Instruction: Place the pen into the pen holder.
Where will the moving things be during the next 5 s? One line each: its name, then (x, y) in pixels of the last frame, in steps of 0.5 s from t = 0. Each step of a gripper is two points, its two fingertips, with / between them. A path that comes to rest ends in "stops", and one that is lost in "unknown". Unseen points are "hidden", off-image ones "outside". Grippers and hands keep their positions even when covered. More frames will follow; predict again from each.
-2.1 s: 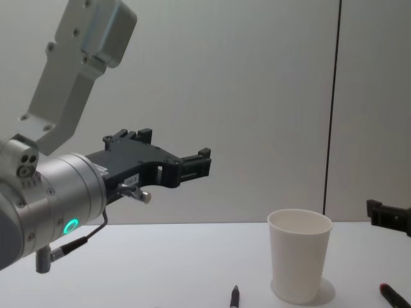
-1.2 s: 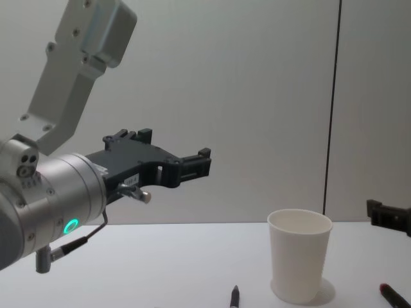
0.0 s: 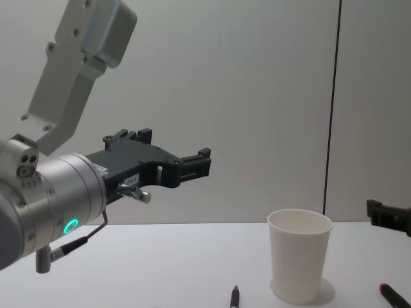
black marker with red ends: (398, 300) (398, 300) (398, 300) (398, 300) (398, 300) (398, 300) (398, 300) (398, 300) (396, 304) (396, 296) (394, 267)
right gripper: (371, 206)/(410, 198) (372, 209)/(410, 200) (384, 221)/(410, 214) (392, 238)/(410, 231) (391, 261)/(410, 254) (385, 281)/(410, 275) (379, 293)/(410, 289) (379, 301)/(409, 298) (388, 304)/(404, 301) (385, 294)/(400, 289) (380, 258)/(395, 252)

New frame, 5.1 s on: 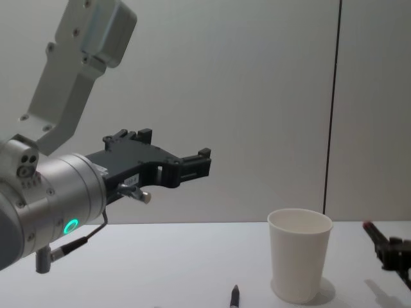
black marker with red ends: (394, 261) (386, 215) (379, 169) (350, 150) (322, 138) (300, 155) (290, 186) (293, 238) (293, 243) stops
right gripper: (379, 250)/(394, 243) (371, 200)/(385, 193) (363, 150)/(377, 142) (336, 132)/(350, 125) (310, 121)/(323, 114) (289, 138)/(301, 129) (276, 153)/(293, 138) (262, 147)/(299, 138) (263, 134)/(306, 127) (270, 115)/(316, 110) (295, 106)/(344, 105)

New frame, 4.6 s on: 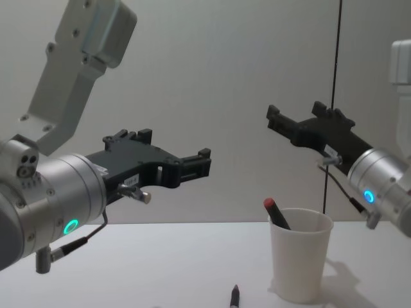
left gripper: (146, 133)/(205, 153) (146, 133)/(205, 153) (146, 133)/(205, 153) (146, 133)/(205, 153) (146, 133)/(205, 153) (147, 134)/(206, 154) (149, 143)/(207, 162) (158, 170)/(215, 185) (168, 208)/(223, 221) (184, 246)/(239, 260) (201, 282)/(255, 295)
right gripper: (272, 110)/(318, 107) (301, 104)/(350, 104) (344, 114)/(396, 117) (381, 132)/(410, 136) (395, 145)/(410, 149) (402, 153)/(410, 157) stops

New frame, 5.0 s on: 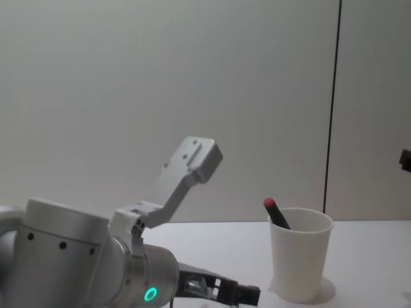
black pen with silver tip: (234, 301) (234, 301) (232, 301) (223, 302) (218, 302) (217, 303) (202, 281) (183, 238) (177, 188) (191, 148) (199, 140)
left gripper: (201, 282)/(255, 295) (205, 298)/(253, 303) (207, 306)/(246, 307) (208, 306)/(230, 307) (211, 307)/(222, 307) (213, 307)/(220, 307) (202, 280)/(211, 283) (188, 232)/(197, 237) (179, 182)/(188, 186) (188, 144)/(197, 147) (194, 136)/(203, 140)

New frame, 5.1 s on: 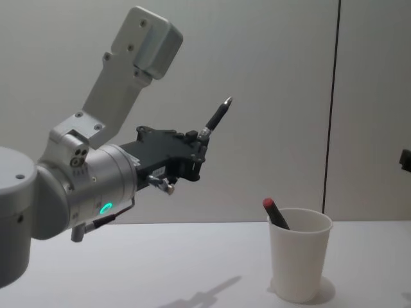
black pen with silver tip: (200, 140) (217, 137) (240, 134) (263, 130) (283, 131) (290, 131) stops
left gripper: (195, 135)/(204, 140) (212, 131)/(222, 137) (235, 127)/(243, 134) (258, 123)/(265, 132) (276, 126)/(283, 136) (282, 127)/(289, 137) stops
right gripper: (404, 155)/(410, 159) (404, 155)/(410, 159) (404, 155)/(410, 159) (404, 155)/(410, 159) (402, 154)/(410, 158) (388, 147)/(410, 152) (370, 137)/(407, 144) (359, 128)/(385, 136) (356, 111)/(370, 125) (359, 86)/(359, 110) (360, 77)/(353, 106)

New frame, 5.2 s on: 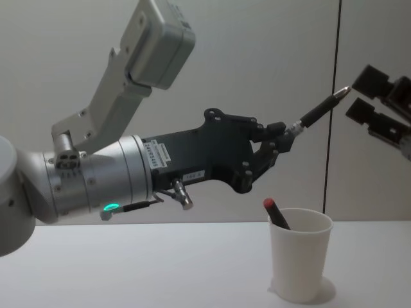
black pen with silver tip: (293, 131) (293, 131) (293, 131) (293, 131) (293, 131) (293, 131) (293, 132) (294, 131) (295, 129) (301, 128) (308, 128)
left gripper: (284, 127)/(292, 137) (284, 127)/(292, 137) (284, 127)/(292, 137) (284, 127)/(292, 137) (284, 127)/(292, 137) (284, 127)/(292, 138) (283, 125)/(295, 141) (280, 119)/(302, 148) (275, 113)/(308, 156) (271, 108)/(311, 161) (271, 108)/(311, 161)
right gripper: (359, 78)/(352, 108) (354, 78)/(350, 108) (350, 78)/(348, 107) (334, 78)/(338, 106) (309, 82)/(318, 105) (300, 93)/(305, 106) (301, 99)/(306, 109) (302, 97)/(307, 108) (303, 95)/(308, 106) (309, 94)/(314, 105) (316, 94)/(320, 104)

